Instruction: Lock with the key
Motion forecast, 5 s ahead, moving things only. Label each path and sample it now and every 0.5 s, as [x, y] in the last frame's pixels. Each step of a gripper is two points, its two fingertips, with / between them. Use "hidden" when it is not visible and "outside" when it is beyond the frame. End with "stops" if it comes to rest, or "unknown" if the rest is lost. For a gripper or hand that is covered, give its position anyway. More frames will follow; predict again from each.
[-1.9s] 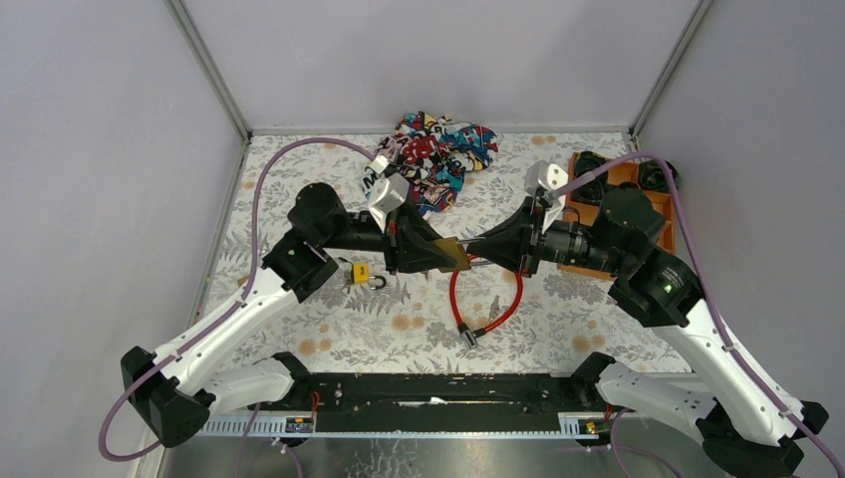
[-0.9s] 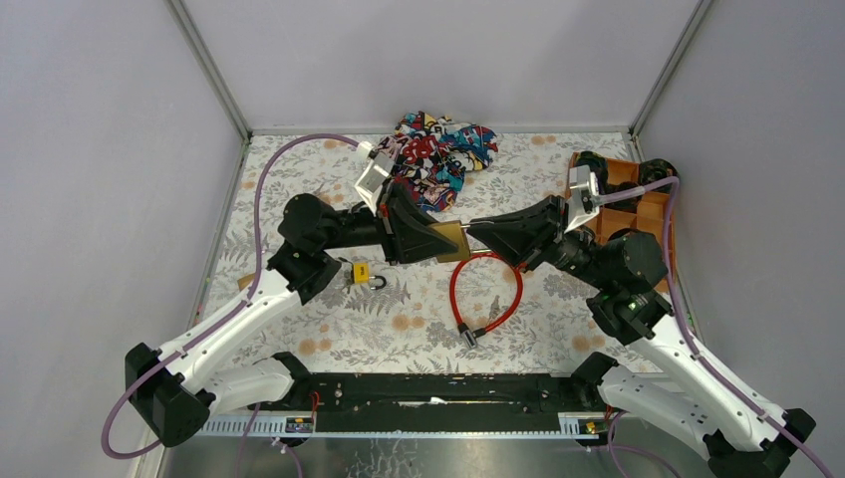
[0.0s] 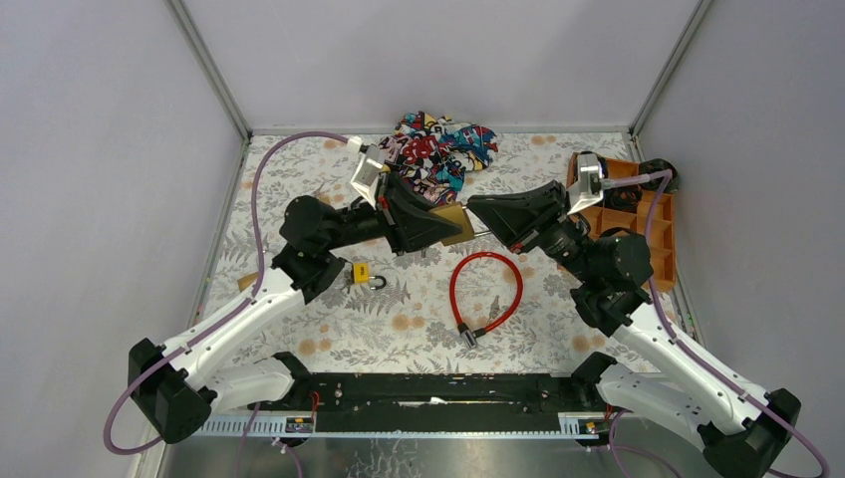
brass padlock: [459, 223] [462, 224] [467, 223] [479, 213] [490, 203] [489, 187] [487, 171] [474, 182] [452, 209] [432, 222] [421, 208]
robot's left gripper: [462, 215]/[462, 222] [465, 222]/[464, 228] [469, 217]/[468, 223] [482, 211]/[482, 217] [496, 193]/[496, 198] [502, 173]/[503, 177] [507, 157]/[508, 161] [470, 160]/[471, 167] [456, 191]/[457, 198] [420, 211]/[423, 219] [417, 199]/[419, 205]
robot's right gripper: [466, 201]/[466, 199] [468, 205]/[468, 204] [471, 199]/[472, 197] [482, 188]/[482, 187] [502, 172]/[502, 171] [503, 152]/[503, 151] [507, 135]/[507, 134] [465, 155]/[466, 154] [446, 183]/[447, 181] [449, 227]/[469, 197] [442, 184]/[462, 202]

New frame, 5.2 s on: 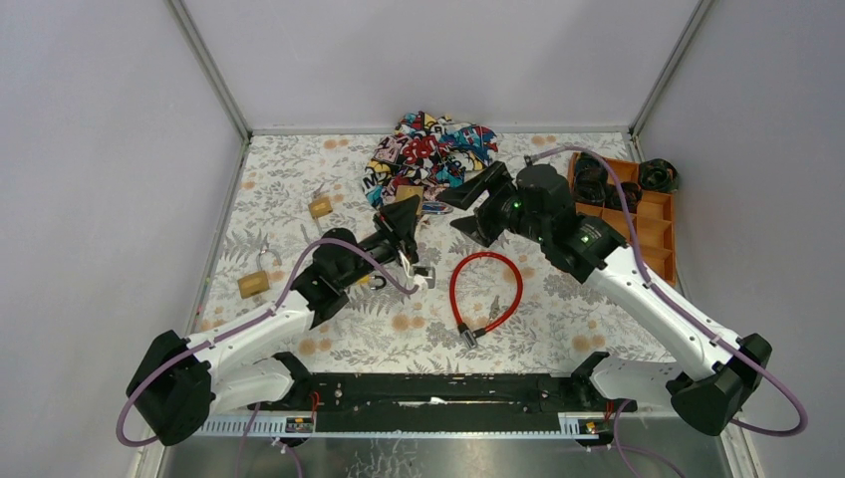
brass padlock: [417, 202] [419, 204] [422, 207] [425, 216] [430, 232] [429, 233] [425, 228] [426, 236] [430, 255] [433, 249] [438, 247]
robot's left gripper: [420, 197]/[421, 203] [431, 205]/[432, 210] [428, 205]/[430, 211] [434, 229]/[449, 262] [408, 229]/[433, 263] [416, 221]/[432, 244] [426, 222]/[429, 228] [419, 236]/[422, 242] [428, 258]/[428, 265] [432, 250]/[432, 257] [433, 247]/[433, 255]
robot's right gripper: [438, 196]/[452, 221] [436, 206]/[440, 218] [436, 203]/[437, 204] [440, 215]/[441, 216] [432, 217]/[433, 217] [425, 201]/[426, 201] [422, 190]/[423, 191] [477, 210]/[503, 177] [463, 266]/[470, 229] [462, 251]/[464, 235] [466, 253]/[466, 253]

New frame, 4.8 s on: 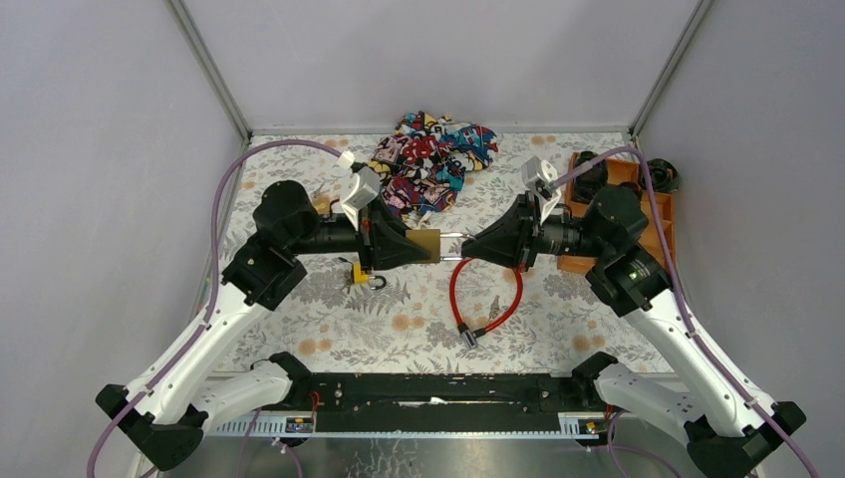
brass padlock: [433, 246] [443, 249] [446, 250] [449, 245] [451, 237] [455, 220] [458, 208] [467, 196] [458, 194] [455, 211] [462, 235]
robot's left gripper: [432, 245]/[432, 253] [442, 247]/[440, 255] [448, 248]/[446, 257] [450, 246]/[449, 254] [454, 237]/[453, 245] [460, 219]/[460, 226] [460, 209]/[460, 217] [474, 176]/[475, 184] [458, 190]/[461, 198] [460, 202]/[459, 212] [459, 227]/[458, 236]
robot's right gripper: [462, 248]/[462, 247] [473, 255]/[473, 254] [478, 251]/[478, 251] [477, 246]/[477, 246] [479, 230]/[479, 229] [482, 214]/[482, 213] [479, 208]/[479, 207] [488, 182]/[489, 181] [464, 190]/[465, 189] [462, 219]/[462, 218] [462, 250]/[463, 234]

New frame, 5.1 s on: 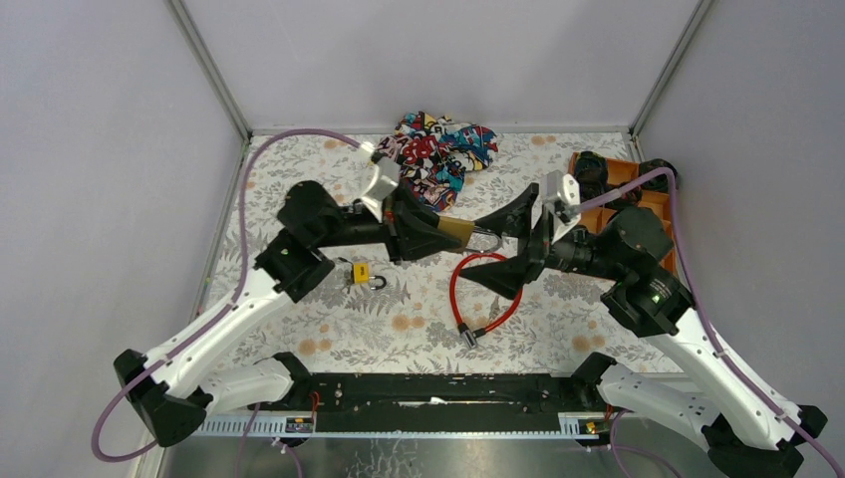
brass padlock: [466, 236] [467, 246] [462, 244] [461, 255] [461, 265] [460, 269] [462, 273] [472, 264] [470, 239] [477, 229] [481, 230]
robot's left gripper: [462, 230]/[463, 238] [459, 239]/[460, 246] [458, 240]/[459, 247] [453, 234]/[453, 268] [429, 233]/[431, 262] [433, 250]/[431, 273] [437, 269]/[437, 269] [401, 256]/[401, 256] [409, 254]/[409, 254] [421, 250]/[425, 248] [376, 205]/[408, 196]
robot's right gripper: [458, 270]/[463, 228] [470, 282]/[480, 238] [468, 267]/[476, 244] [471, 261]/[471, 260] [476, 275]/[476, 274] [475, 277]/[475, 275] [477, 280]/[477, 279] [489, 274]/[490, 273] [468, 245]/[469, 245] [481, 233]/[482, 233] [487, 229]/[518, 237]

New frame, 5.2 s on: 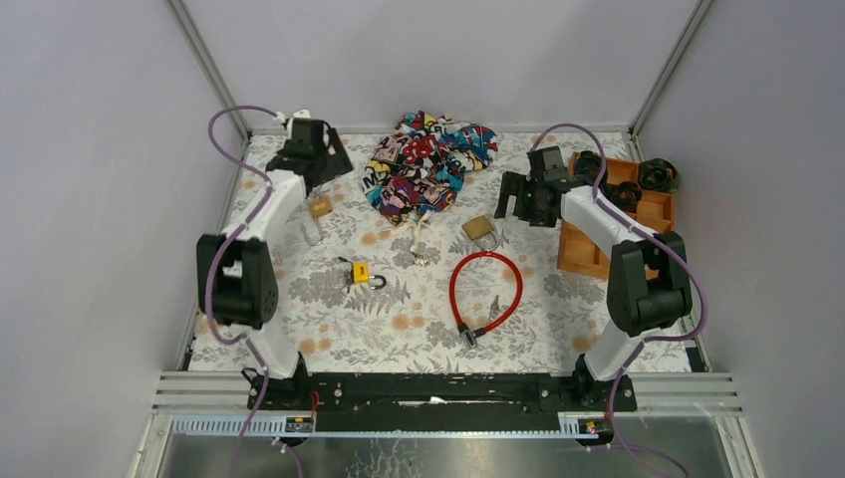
long-shackle brass padlock: [317, 215] [317, 215] [317, 215] [332, 219] [366, 226] [379, 233] [375, 231] [417, 228] [438, 233] [445, 237] [455, 234]
robot's left gripper: [311, 180]/[344, 166] [294, 211]/[324, 198] [303, 213]/[328, 203] [313, 212]/[332, 207] [361, 199]/[370, 224] [385, 220]/[386, 244] [387, 218]/[388, 243] [392, 190]/[403, 236] [401, 214]/[407, 236] [410, 236]/[410, 236] [428, 232]/[428, 232]
robot's right gripper: [496, 216]/[529, 224] [494, 223]/[529, 227] [495, 225]/[531, 228] [495, 222]/[530, 222] [425, 203]/[452, 193] [373, 232]/[395, 219] [374, 239]/[378, 237] [433, 231]/[435, 227] [439, 252]/[440, 247] [443, 253]/[442, 248] [452, 249]/[450, 242]

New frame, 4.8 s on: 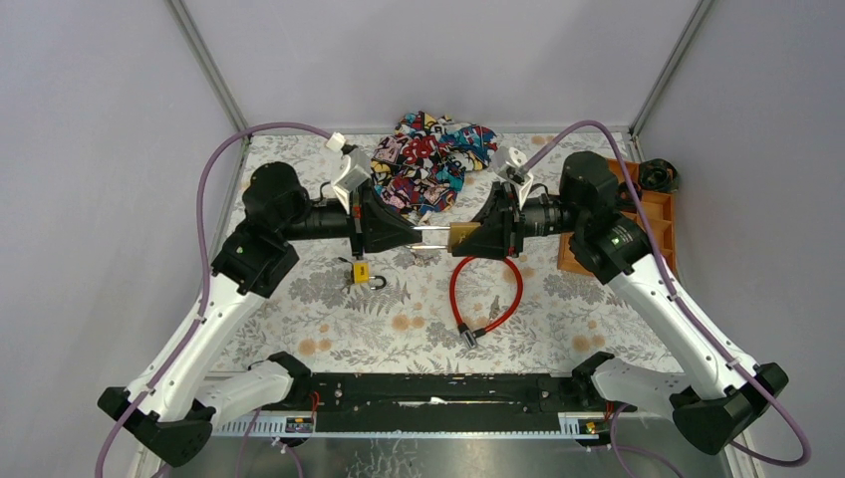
long-shackle brass padlock: [452, 238] [458, 230] [467, 211] [483, 190] [500, 172] [498, 183] [485, 211] [474, 228] [460, 241] [447, 254] [440, 244]
robot's left gripper: [425, 235]/[425, 236] [435, 228]/[435, 228] [446, 211]/[446, 211] [465, 188]/[465, 188] [479, 172]/[480, 173] [480, 180]/[480, 181] [468, 210]/[469, 210] [433, 231]/[433, 232] [430, 248]/[430, 249] [431, 250]/[431, 250] [422, 234]/[422, 235]
robot's right gripper: [450, 252]/[449, 245] [452, 243]/[451, 236] [455, 222]/[454, 214] [457, 195]/[457, 186] [468, 181]/[470, 169] [467, 195]/[469, 182] [464, 232]/[466, 222] [491, 274]/[501, 235] [469, 275]/[471, 245] [467, 266]/[467, 255] [465, 255]/[465, 255]

